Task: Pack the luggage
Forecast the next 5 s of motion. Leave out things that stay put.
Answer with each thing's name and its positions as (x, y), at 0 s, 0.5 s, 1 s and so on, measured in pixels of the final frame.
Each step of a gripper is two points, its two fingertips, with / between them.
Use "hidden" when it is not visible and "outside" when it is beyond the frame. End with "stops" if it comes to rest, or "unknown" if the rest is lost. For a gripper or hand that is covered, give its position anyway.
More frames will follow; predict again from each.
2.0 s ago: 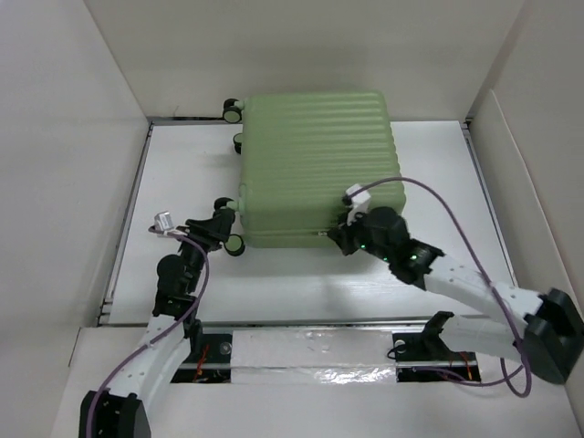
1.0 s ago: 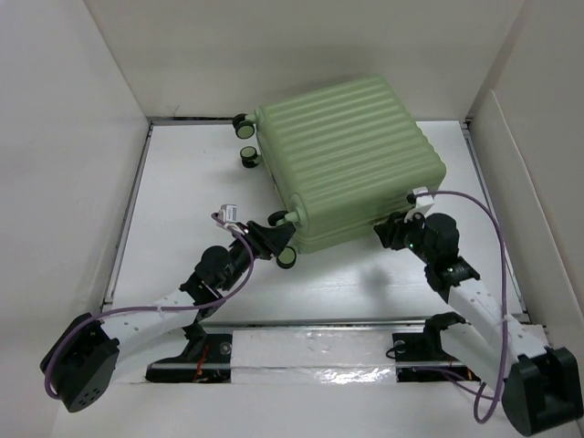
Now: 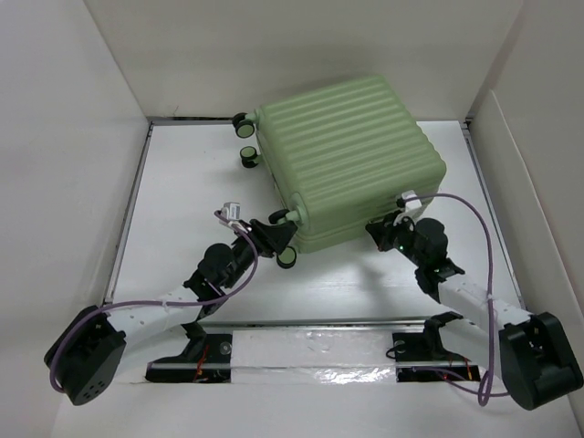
green hard-shell suitcase: (345, 163) (352, 160) (358, 164) (363, 168) (363, 168) (363, 168) (363, 168) (363, 168) (371, 164) (377, 158) (376, 158)
robot's left gripper: (285, 225)/(296, 225) (300, 226)/(310, 226) (342, 233)/(343, 233) (269, 182)/(290, 179) (209, 132)/(236, 133) (238, 143)/(263, 157) (243, 134)/(268, 149) (253, 141)/(268, 151) (250, 149)/(270, 154) (317, 205)/(319, 207) (326, 217)/(339, 240)
robot's right gripper: (364, 225)/(364, 225) (306, 243)/(306, 243) (323, 252)/(323, 252) (338, 260)/(338, 260) (335, 260)/(335, 260) (335, 260)/(335, 260) (334, 260)/(334, 260) (334, 260)/(334, 260) (346, 259)/(346, 259) (377, 246)/(377, 246) (367, 248)/(367, 248)

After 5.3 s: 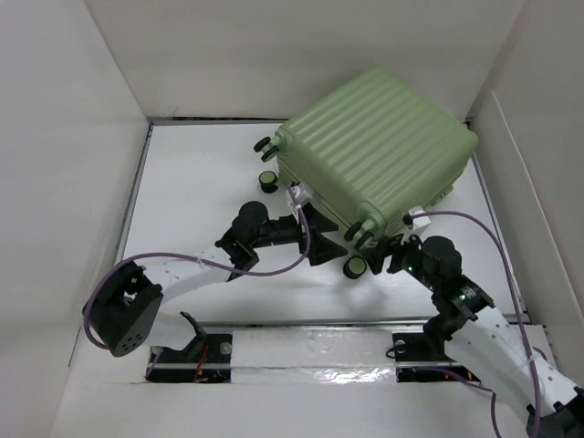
green hard-shell suitcase: (375, 158) (375, 158) (375, 158) (374, 158) (370, 156) (366, 155) (366, 155) (366, 155) (365, 155) (359, 153) (341, 152)
robot's left gripper: (338, 225)/(347, 249) (361, 218)/(376, 244) (355, 225)/(373, 249) (362, 230)/(376, 247) (376, 234)/(391, 251) (363, 233)/(385, 255) (269, 123)/(305, 123) (250, 155)/(280, 158) (260, 150)/(285, 161) (271, 156)/(283, 162) (261, 174)/(274, 176)
robot's right gripper: (362, 248)/(384, 241) (412, 201)/(444, 207) (482, 134)/(507, 155) (453, 114)/(471, 127) (350, 104)/(368, 100) (382, 116)/(401, 115) (457, 136)/(476, 152) (445, 128)/(461, 141) (444, 126)/(459, 138) (437, 118)/(453, 129) (408, 106)/(425, 114)

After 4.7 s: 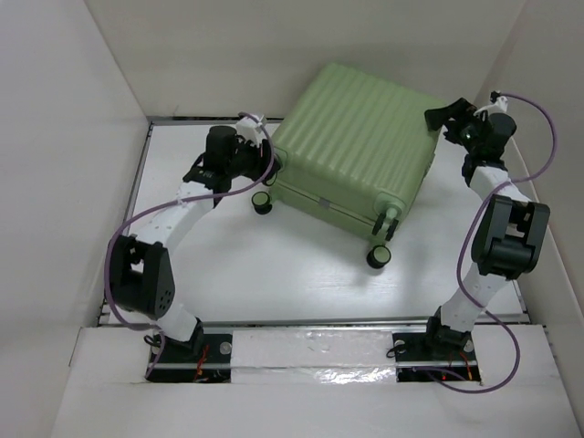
green hard-shell suitcase: (354, 152) (330, 152) (320, 153) (317, 155) (317, 155) (315, 155) (312, 153) (312, 155) (320, 157) (323, 160) (336, 153)
robot's left gripper: (267, 162)/(280, 167) (256, 184)/(269, 184) (249, 200)/(261, 198) (251, 199)/(262, 196) (252, 199)/(262, 194) (249, 199)/(259, 194) (248, 199)/(258, 194) (245, 198)/(254, 192) (258, 200)/(266, 195) (267, 213)/(276, 209) (285, 201)/(297, 197)
robot's right gripper: (426, 113)/(443, 123) (387, 99)/(405, 104) (360, 101)/(380, 100) (410, 150)/(410, 150) (402, 227)/(413, 226) (385, 220)/(396, 218) (381, 208)/(381, 208) (346, 219)/(346, 219) (279, 224)/(279, 224) (263, 234)/(263, 234) (269, 223)/(269, 223)

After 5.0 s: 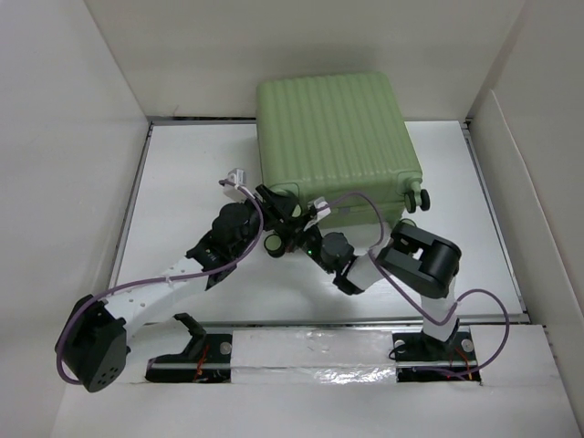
green hard-shell suitcase: (336, 152) (332, 156) (331, 160) (331, 160) (329, 161) (329, 161) (329, 161) (332, 159) (335, 158) (334, 159) (325, 165)
robot's left gripper: (286, 203)/(299, 198) (278, 205)/(289, 201) (278, 211)/(288, 207) (279, 213)/(289, 210) (271, 217)/(284, 214) (249, 215)/(251, 214) (259, 235)/(271, 234) (269, 226)/(271, 226) (258, 222)/(261, 222) (253, 205)/(256, 204) (193, 188)/(212, 170)
robot's right gripper: (270, 224)/(270, 224) (257, 251)/(271, 242) (268, 250)/(290, 230) (262, 232)/(286, 214) (264, 224)/(280, 213) (265, 224)/(279, 212) (266, 224)/(279, 212) (268, 221)/(281, 209) (279, 226)/(292, 213) (273, 227)/(286, 214) (250, 229)/(265, 216)

